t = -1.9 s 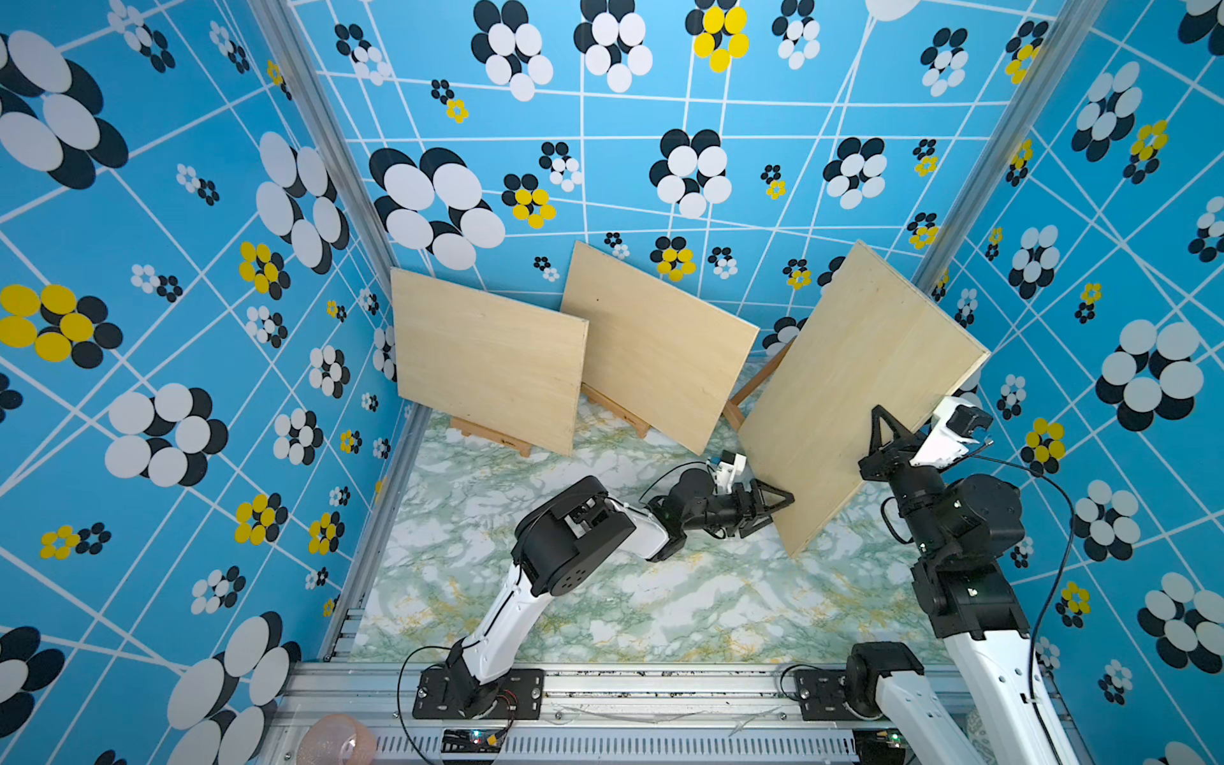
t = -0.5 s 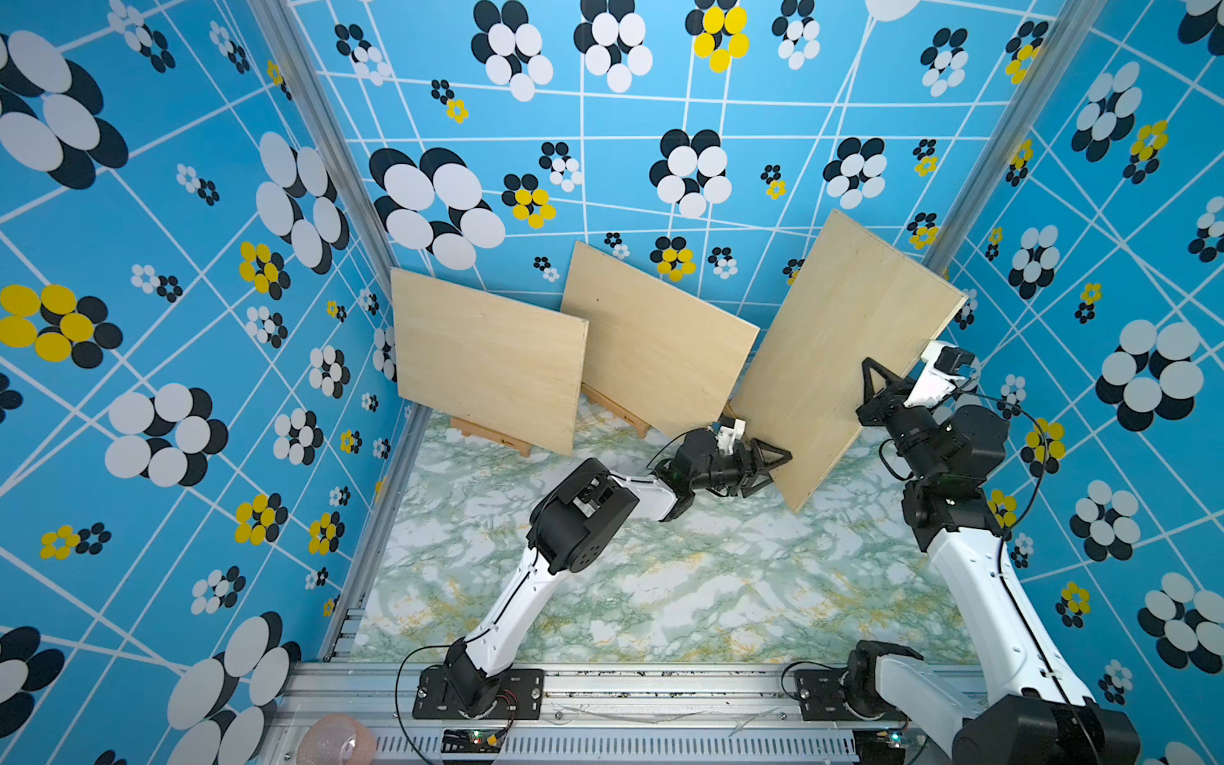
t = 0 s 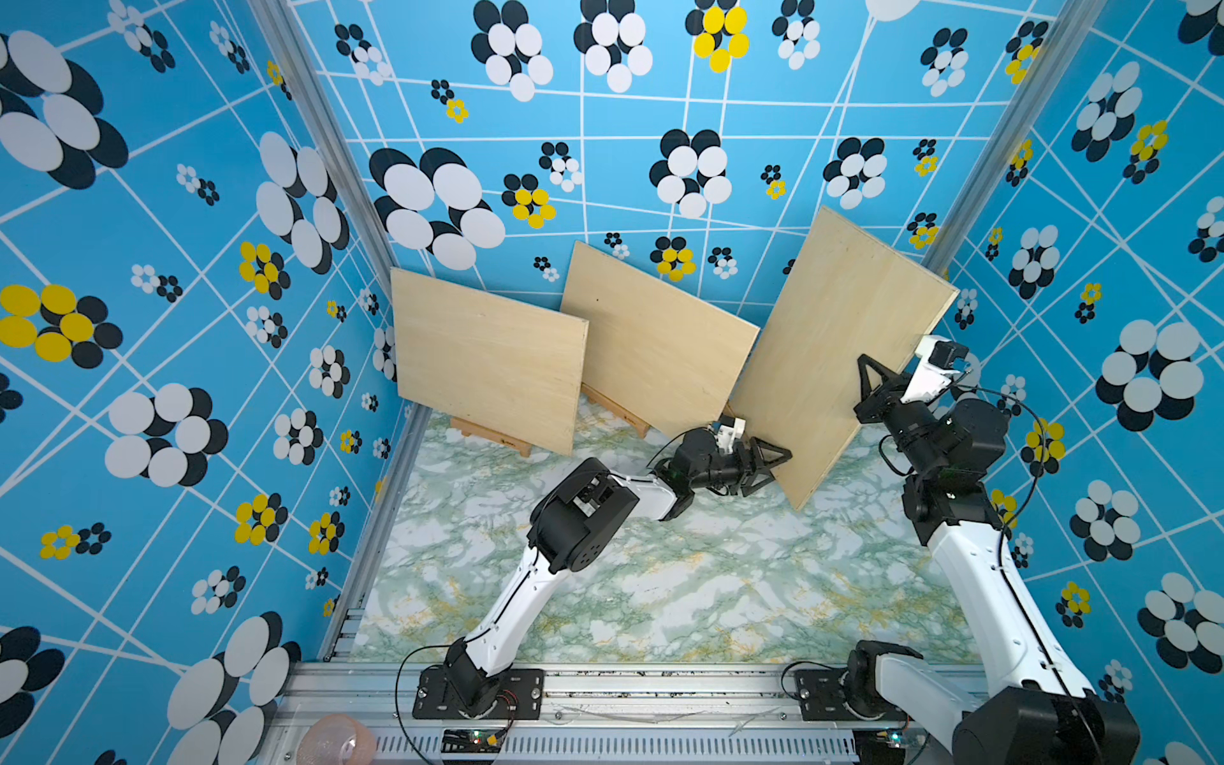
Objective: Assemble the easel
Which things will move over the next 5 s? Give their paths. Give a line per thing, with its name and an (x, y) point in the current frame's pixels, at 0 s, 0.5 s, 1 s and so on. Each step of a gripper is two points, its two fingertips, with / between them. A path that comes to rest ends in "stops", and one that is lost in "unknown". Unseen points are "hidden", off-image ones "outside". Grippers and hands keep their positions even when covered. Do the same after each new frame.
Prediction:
robot's left gripper: (778, 472)/(791, 453) (765, 484)/(778, 465) (745, 484)/(761, 474) (695, 467)/(715, 463) (671, 457)/(692, 454) (668, 458)/(690, 454) (663, 457)/(684, 452) stops
robot's right gripper: (862, 357)/(865, 357) (858, 357)/(862, 357) (864, 365)/(867, 364) (860, 363)/(863, 362) (856, 350)/(858, 349) (854, 343)/(857, 343) (854, 338)/(856, 338) (855, 338)/(857, 338) (856, 339)/(858, 339) (838, 359)/(848, 358) (833, 379)/(861, 379)

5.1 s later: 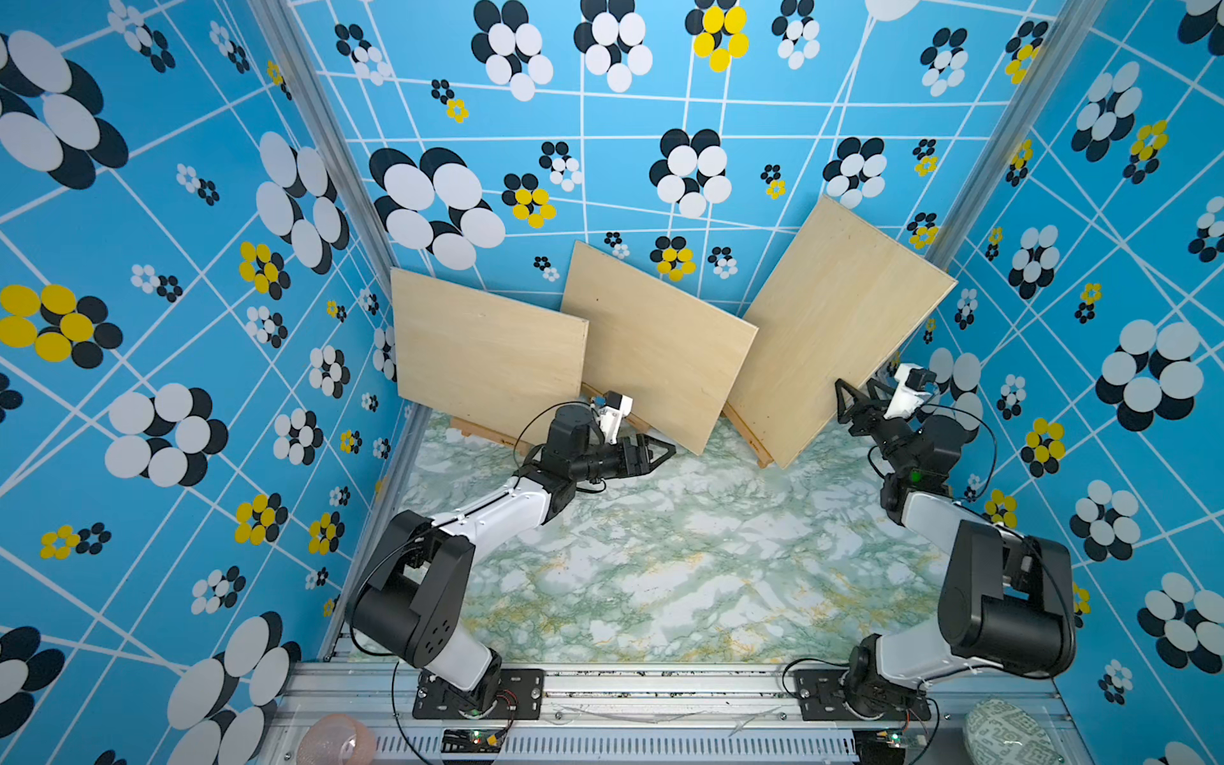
robot's left gripper: (653, 454)/(674, 449) (640, 460)/(662, 460) (618, 453)/(646, 458) (580, 435)/(617, 447) (508, 449)/(558, 457) (462, 475)/(521, 470) (472, 486)/(529, 485) (469, 487)/(525, 483) (460, 490)/(514, 479) (460, 488)/(510, 479) (478, 463)/(526, 460)
robot's right gripper: (840, 381)/(869, 381) (869, 390)/(907, 390) (882, 396)/(927, 397) (885, 384)/(926, 390) (856, 373)/(898, 380) (834, 400)/(877, 403) (827, 417)/(873, 419) (818, 435)/(864, 440) (805, 448)/(848, 453) stops

